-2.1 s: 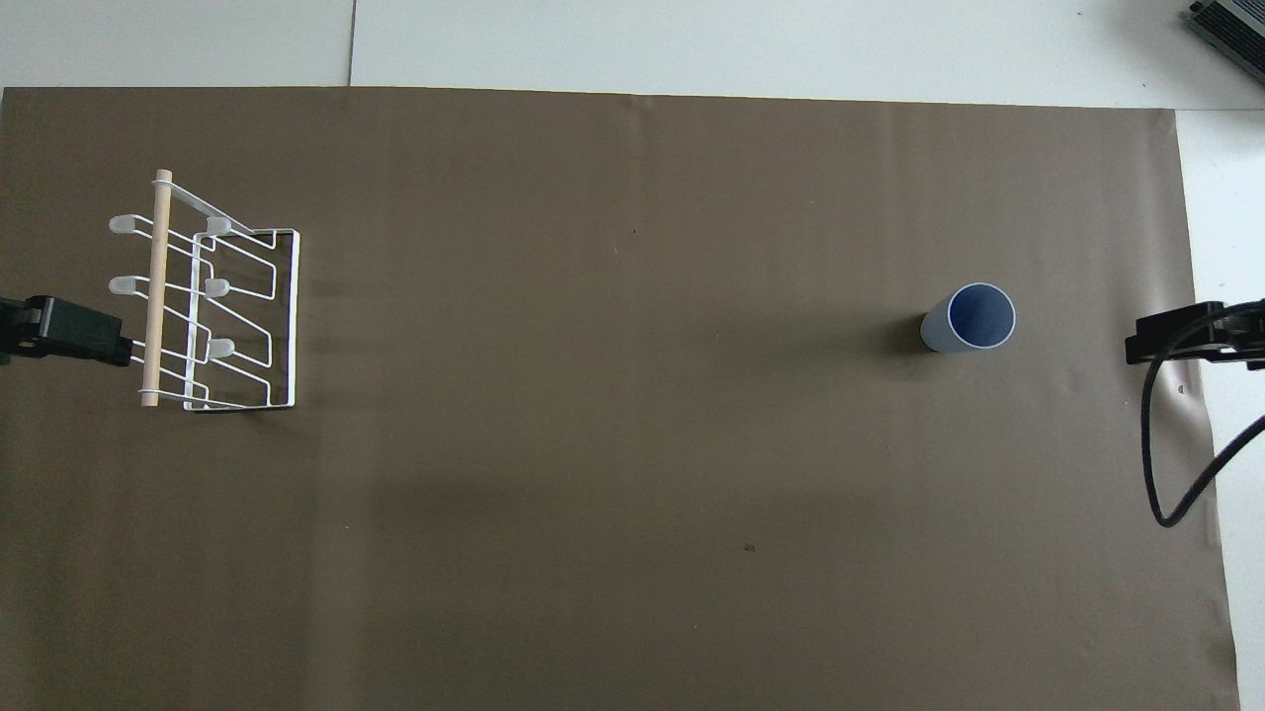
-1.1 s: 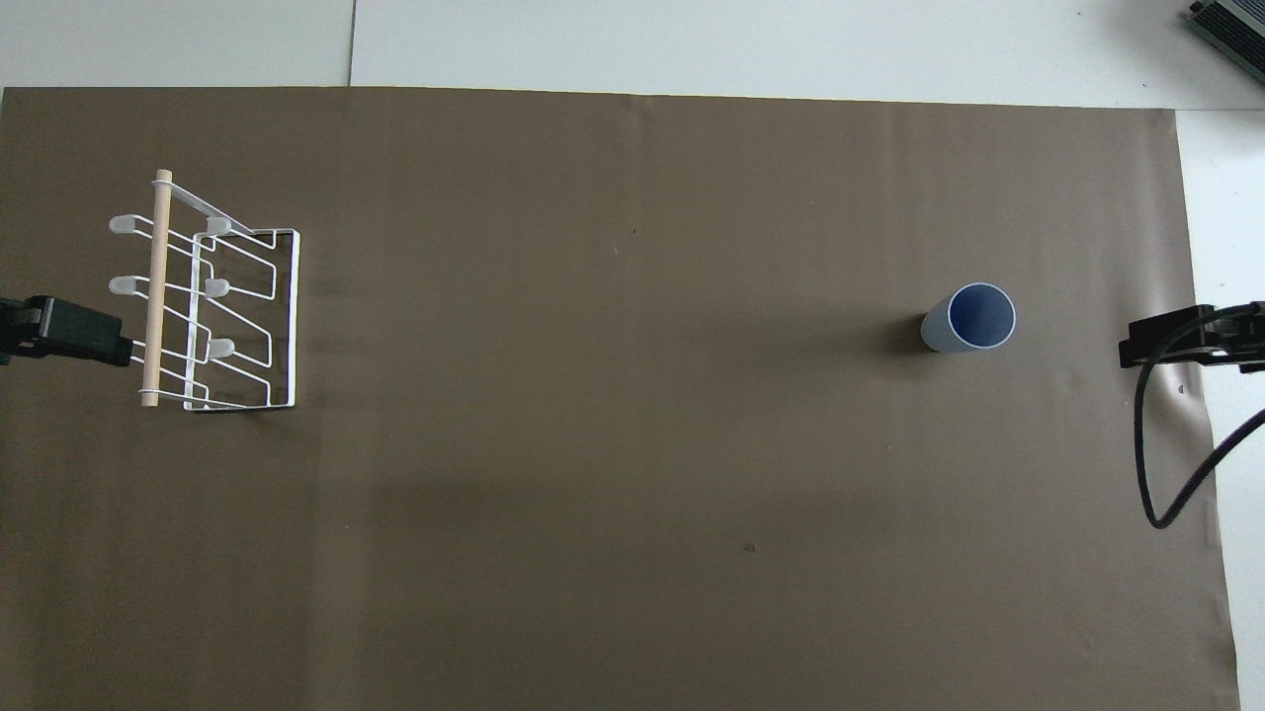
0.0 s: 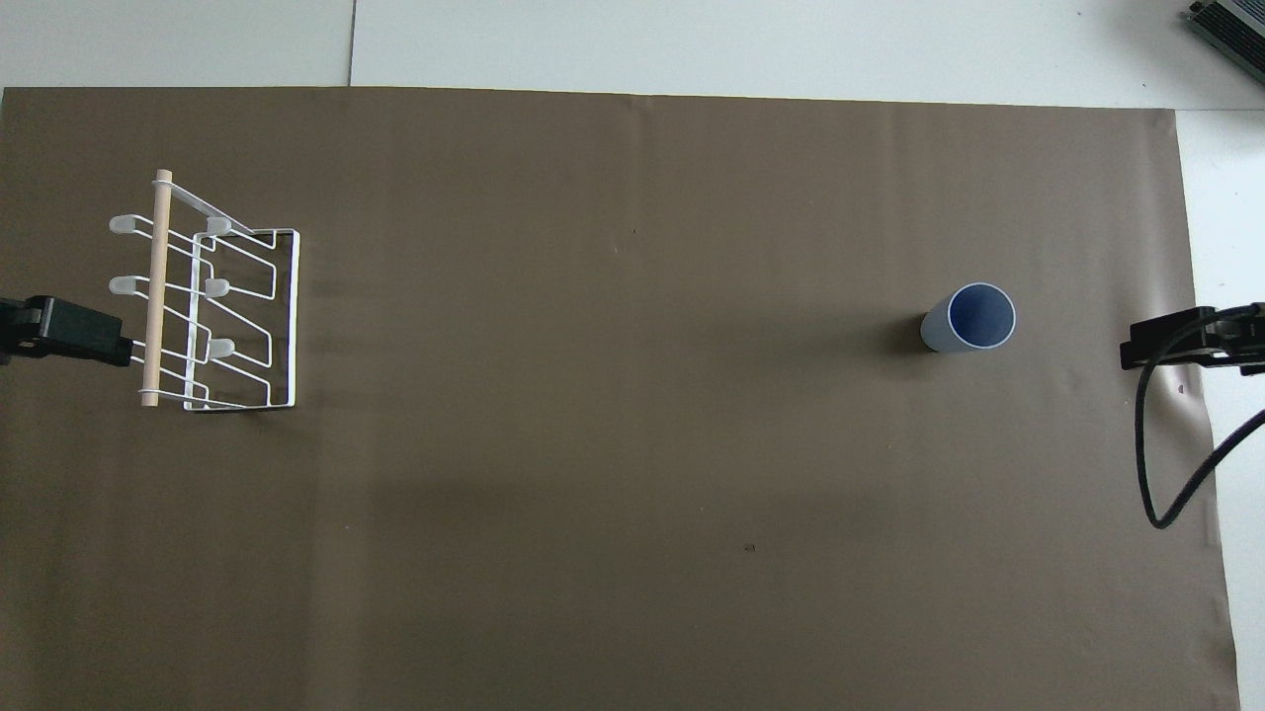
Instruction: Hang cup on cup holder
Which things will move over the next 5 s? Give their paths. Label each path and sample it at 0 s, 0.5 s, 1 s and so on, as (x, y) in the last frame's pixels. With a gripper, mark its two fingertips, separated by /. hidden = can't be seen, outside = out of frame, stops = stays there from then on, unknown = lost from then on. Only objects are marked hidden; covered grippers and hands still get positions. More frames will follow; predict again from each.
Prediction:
blue plastic cup: (968, 318) (968, 318) (968, 318) (968, 318) (968, 318) (968, 318) (968, 318) (967, 317) (948, 310) (897, 278) (820, 265)
robot's right gripper: (1243, 362)/(1131, 356) (1241, 361)/(1130, 355) (1164, 308)/(1067, 303) (1077, 277)/(995, 274) (1051, 298)/(975, 301) (1043, 307)/(970, 308) (1035, 311)/(973, 312) (1005, 307)/(987, 307) (983, 304)/(980, 304) (931, 264)/(928, 264) (864, 259)/(862, 258)

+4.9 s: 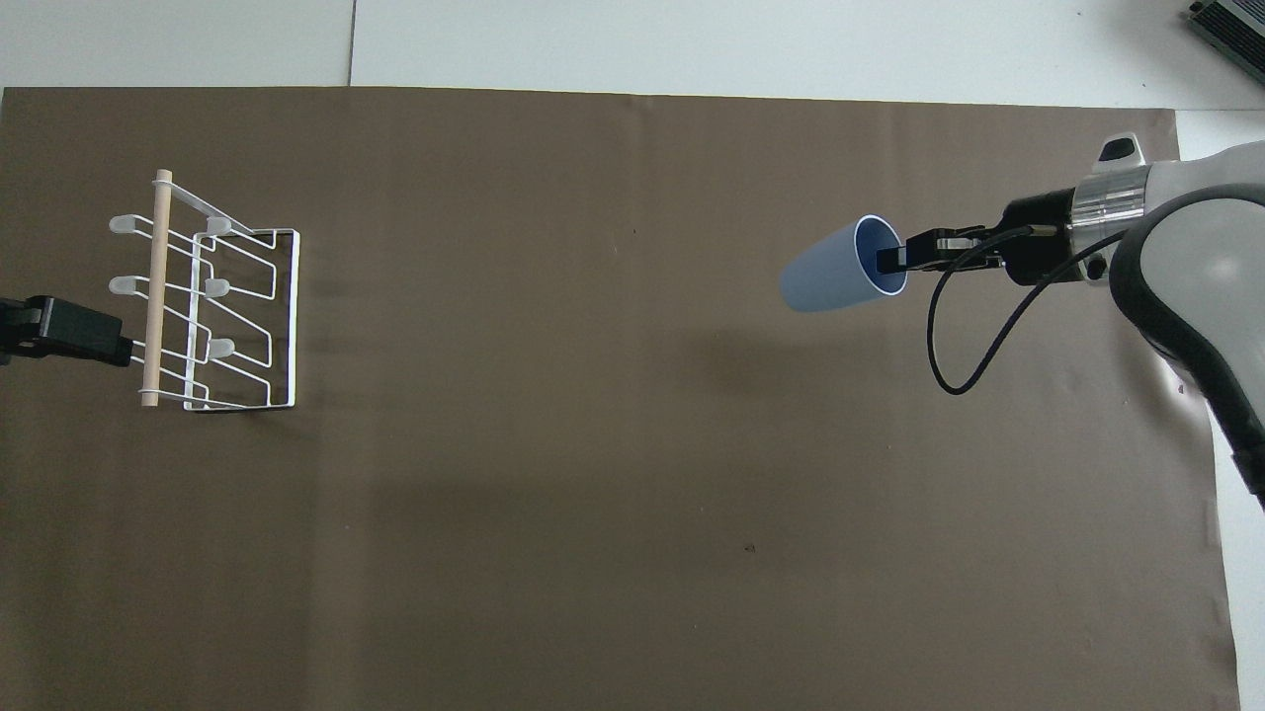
blue plastic cup: (844, 267) (749, 260) (648, 247) (589, 258) (529, 299) (501, 318) stops
robot's left gripper: (117, 351)/(4, 351) (117, 351)/(4, 351) (117, 351)/(4, 351) (117, 351)/(4, 351) (123, 346)/(10, 352) (216, 306)/(120, 361) (295, 266)/(243, 370) (325, 244)/(314, 364) (384, 261)/(393, 377) (421, 263)/(440, 371) (453, 275)/(470, 384)
robot's right gripper: (880, 261)/(878, 261) (805, 258)/(804, 257) (681, 259)/(680, 258) (634, 269)/(634, 267) (575, 312)/(575, 311) (554, 326)/(553, 325) stops

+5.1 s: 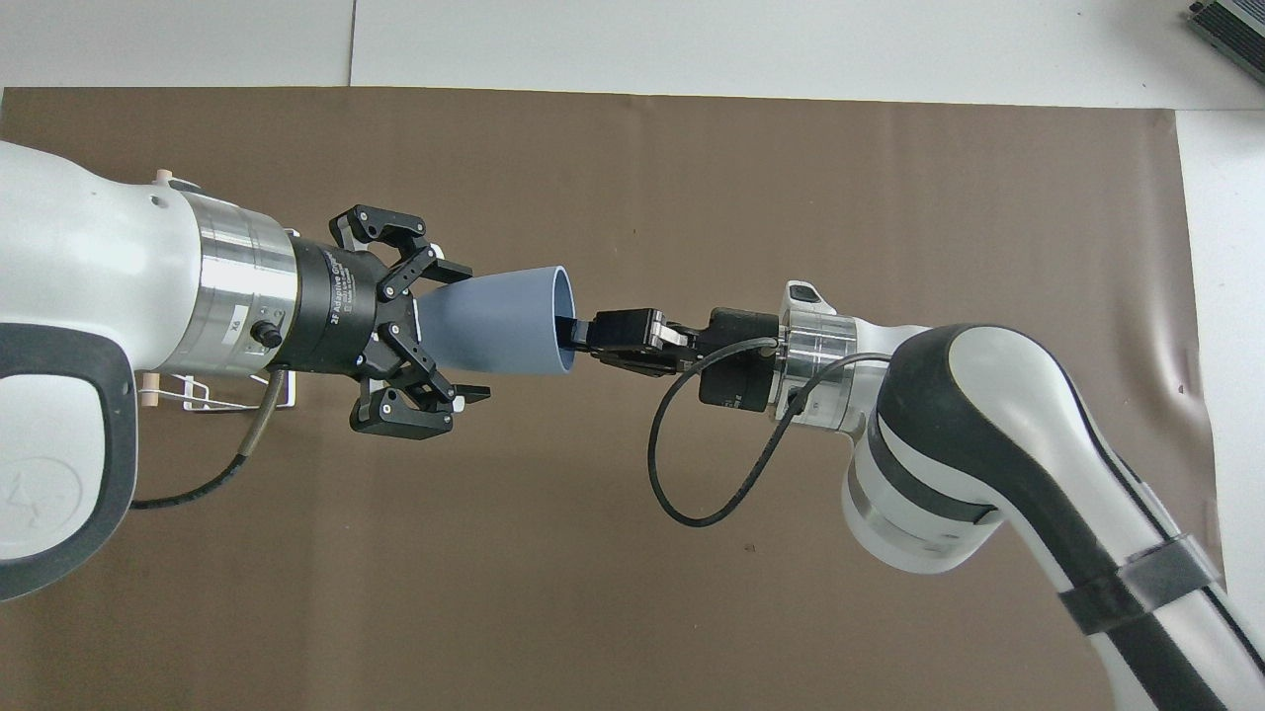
blue plastic cup: (494, 322) (494, 322) (498, 320) (498, 320) (490, 308) (480, 310) (413, 314) (309, 308) (254, 291) (216, 249) (195, 209)
robot's left gripper: (457, 276)/(474, 385) (460, 269)/(479, 378) (467, 280)/(483, 365) (467, 279)/(483, 365) (458, 269)/(476, 354) (452, 271)/(467, 356) (396, 267)/(399, 350) (285, 255)/(263, 331) (235, 237)/(199, 304) (196, 196)/(142, 250) (167, 139)/(122, 199)
robot's right gripper: (547, 331)/(546, 330) (548, 331)/(547, 329) (550, 329)/(549, 327) (550, 328)/(549, 327) (561, 328)/(551, 316) (589, 329)/(571, 302) (684, 307)/(648, 295) (801, 287)/(752, 288) (911, 278)/(842, 295) (1035, 300)/(951, 301) (1177, 308)/(1072, 308)

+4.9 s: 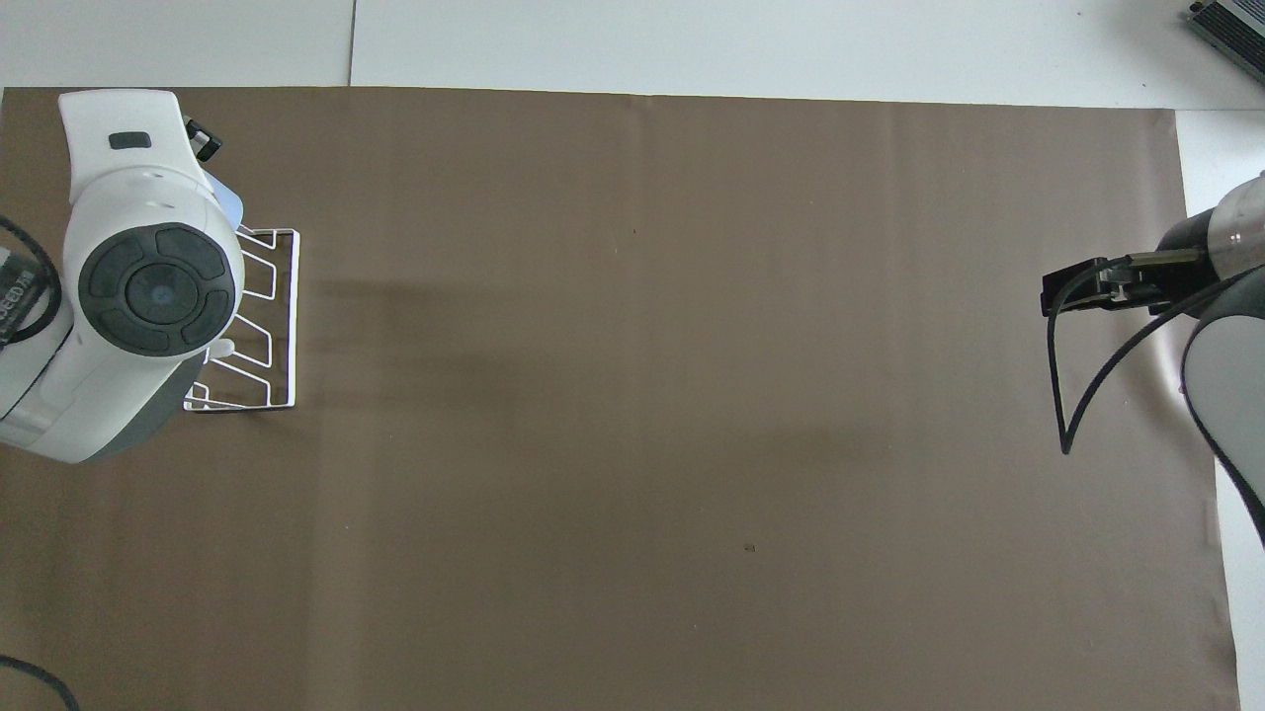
blue plastic cup: (196, 213) (194, 196) (178, 182) (197, 200) (208, 211) (248, 237) hidden (249, 237) stops
robot's left gripper: (166, 148)/(118, 206) (168, 130)/(123, 188) (189, 144)/(142, 196) (205, 169)/(162, 219) (212, 179)/(170, 229) (211, 177)/(166, 232) (210, 167)/(159, 224) (214, 164)/(146, 227) (214, 190)/(127, 245) (166, 286)/(53, 312) (124, 302)/(8, 305)
robot's right gripper: (1152, 303)/(1051, 303) (1225, 324)/(1114, 321) (1216, 347)/(1106, 345) (1209, 363)/(1100, 360) (1212, 369)/(1103, 366) (1213, 358)/(1104, 354) stops

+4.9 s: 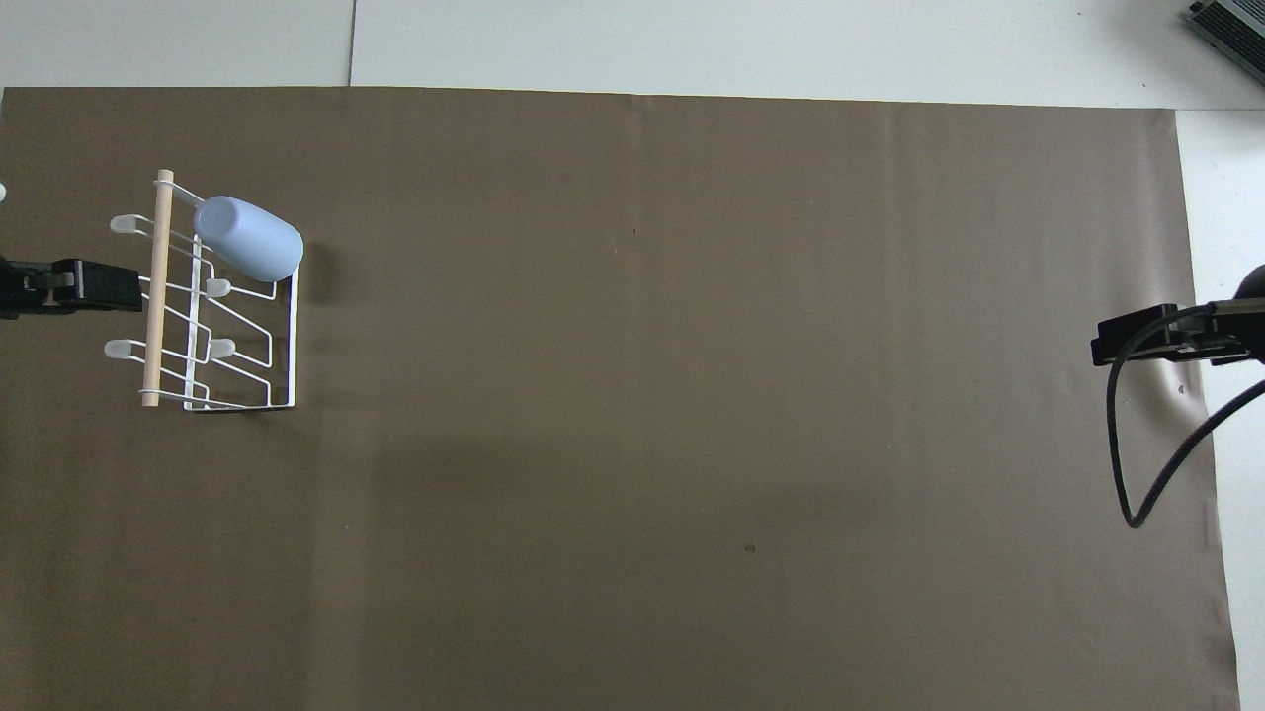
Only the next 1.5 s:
robot's left gripper: (129, 297)/(12, 305) (124, 314)/(9, 311) (122, 329)/(7, 325) (125, 326)/(15, 325)

